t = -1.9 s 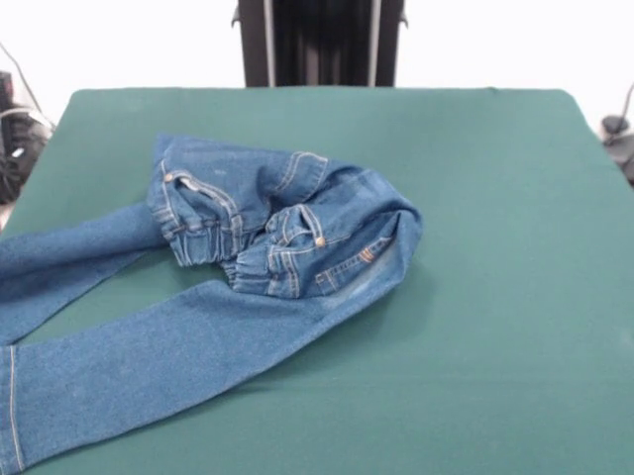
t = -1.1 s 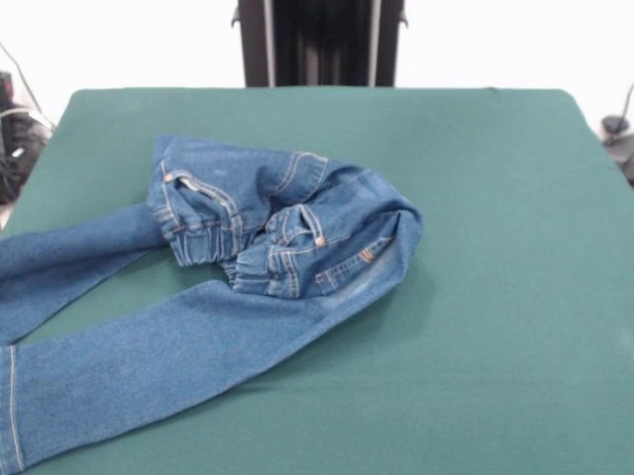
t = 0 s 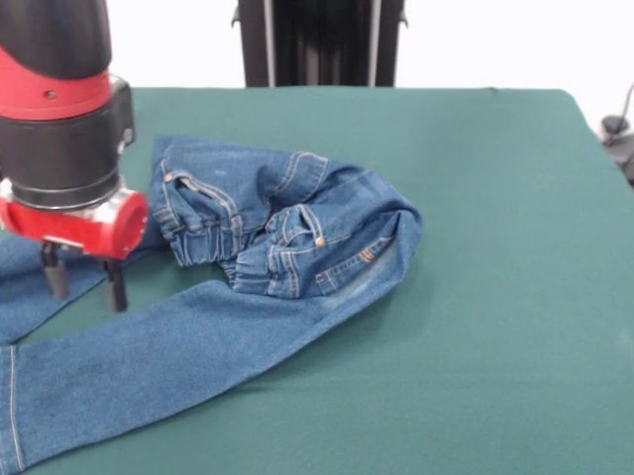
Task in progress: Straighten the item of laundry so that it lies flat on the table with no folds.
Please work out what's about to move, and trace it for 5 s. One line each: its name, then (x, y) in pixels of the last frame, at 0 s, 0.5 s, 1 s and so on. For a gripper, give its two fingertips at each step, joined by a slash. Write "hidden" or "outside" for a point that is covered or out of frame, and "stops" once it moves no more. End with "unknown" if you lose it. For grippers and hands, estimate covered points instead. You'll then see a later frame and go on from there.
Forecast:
gripper: (112, 322)/(71, 311) (164, 293)/(123, 283) (202, 274)/(161, 265) (240, 268)/(200, 260) (261, 263)/(222, 256) (259, 282)/(221, 275) (253, 299)/(240, 296) (249, 298)/(249, 298) (245, 278)/(245, 278) (228, 195)/(228, 195) (234, 154)/(234, 154)

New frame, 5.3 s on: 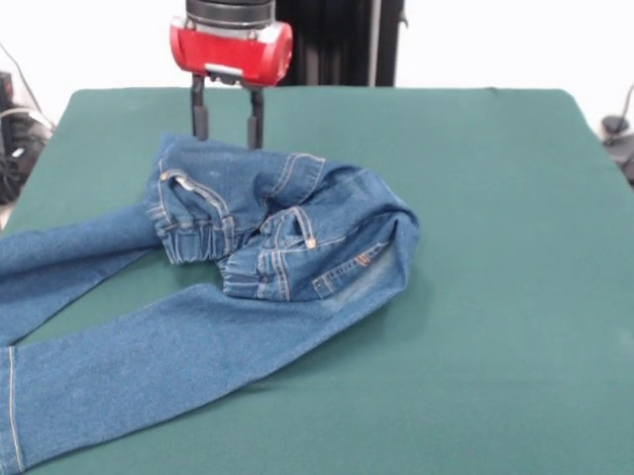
blue denim jeans: (193, 297) (193, 297) (192, 299) (192, 300) (192, 301) (193, 298) (196, 291) (199, 279) (200, 276) stops
gripper: (254, 154)/(222, 148) (231, 173)/(195, 164) (199, 218)/(166, 209) (200, 231)/(168, 221) (184, 226)/(184, 226) (183, 213)/(183, 213) (222, 167)/(222, 167) (282, 129)/(282, 129) (301, 111)/(301, 111) (316, 93)/(316, 93) (326, 84)/(326, 84)

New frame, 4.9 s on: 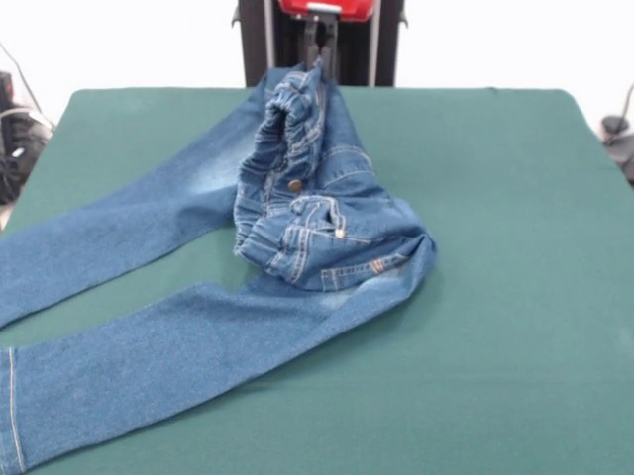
gripper: (325, 84)/(325, 84) (336, 88)/(336, 88) (363, 84)/(362, 84) (387, 65)/(357, 63) (353, 28)/(323, 24) (303, 22)/(270, 15) (248, 72)/(211, 63) (234, 147)/(196, 138) (241, 207)/(205, 198) (255, 246)/(222, 239) (269, 250)/(235, 243)

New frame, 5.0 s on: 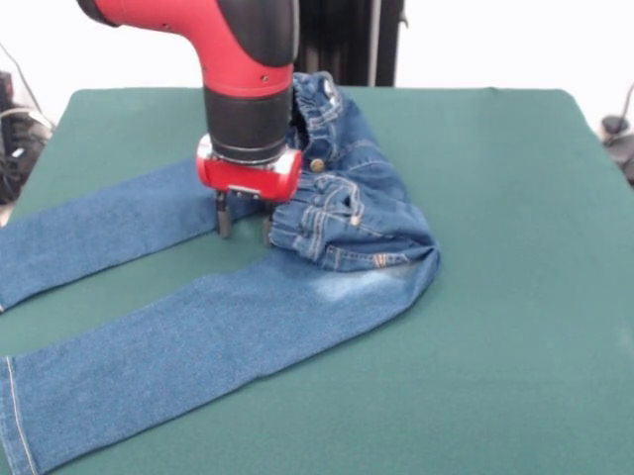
blue denim jeans: (210, 271) (214, 269) (217, 267) (218, 266) (219, 265) (220, 264) stops
gripper: (268, 250)/(234, 243) (311, 233)/(275, 227) (353, 219)/(316, 214) (382, 217)/(343, 212) (412, 192)/(374, 187) (435, 173)/(399, 169) (433, 169)/(398, 163) (440, 172)/(407, 165) (490, 170)/(456, 162) (548, 166)/(513, 158) (531, 145)/(497, 137)

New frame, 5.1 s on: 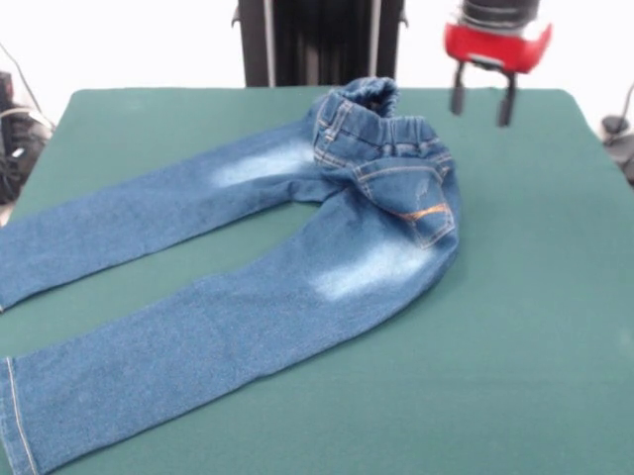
gripper: (512, 135)/(477, 126) (398, 108)/(365, 96) (304, 116)/(273, 102) (255, 142)/(226, 128) (263, 201)/(236, 188) (306, 215)/(277, 204) (322, 213)/(292, 203) (336, 207)/(305, 198) (342, 206)/(312, 197) (344, 218)/(315, 209) (346, 209)/(316, 202)

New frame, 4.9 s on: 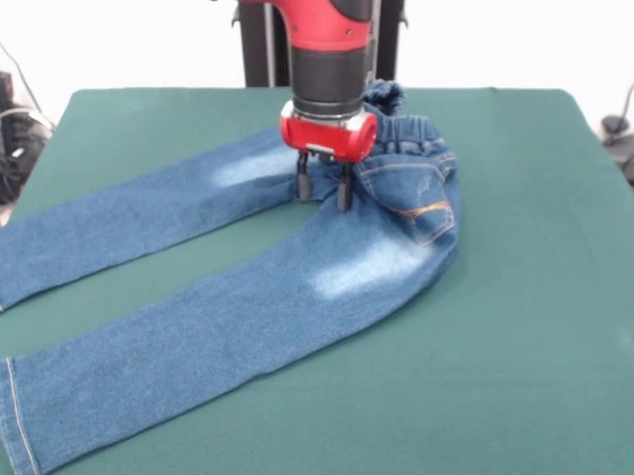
blue denim jeans: (225, 261) (230, 255) (235, 251) (237, 250) (241, 250) (248, 249) stops
gripper: (344, 216)/(315, 208) (354, 178)/(324, 171) (367, 154)/(336, 148) (367, 154)/(336, 147) (390, 157)/(359, 152) (421, 168)/(390, 163) (424, 176)/(394, 171) (424, 175)/(394, 171) (375, 161)/(346, 154) (294, 147)/(266, 137) (223, 150)/(195, 138)

